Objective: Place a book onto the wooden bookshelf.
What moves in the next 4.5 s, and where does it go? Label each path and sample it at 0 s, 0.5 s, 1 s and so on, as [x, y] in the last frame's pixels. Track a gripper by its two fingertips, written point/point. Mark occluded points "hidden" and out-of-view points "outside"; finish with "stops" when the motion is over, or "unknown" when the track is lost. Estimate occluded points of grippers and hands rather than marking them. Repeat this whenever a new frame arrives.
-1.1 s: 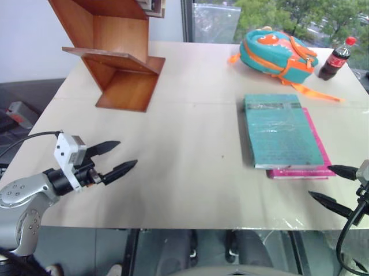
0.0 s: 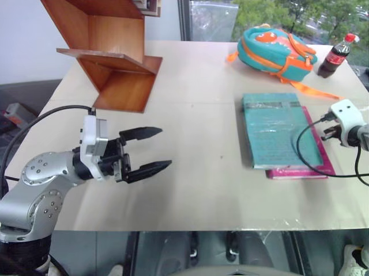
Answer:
teal book: [280, 130] [247, 127] [223, 128] [223, 128] [221, 120] [216, 100] [212, 79] [154, 17] [108, 38] [103, 44]
pink book: [293, 141] [260, 139] [239, 139] stops
left gripper: [162, 130]/[172, 162] [160, 134]/[172, 164] [153, 133]/[166, 156] [161, 132]/[167, 145] [186, 124]/[180, 133] [190, 109]/[185, 116] [193, 94]/[190, 98] [145, 13]/[141, 22] [95, 26]/[95, 44] [77, 22]/[85, 54]
right gripper: [323, 131]/[321, 139] [285, 131]/[285, 138] [277, 134]/[273, 151] [291, 138]/[275, 167] [280, 134]/[262, 167] [280, 129]/[260, 161] [280, 123]/[258, 154] [274, 101]/[251, 134] [273, 70]/[244, 106] [267, 61]/[238, 97]

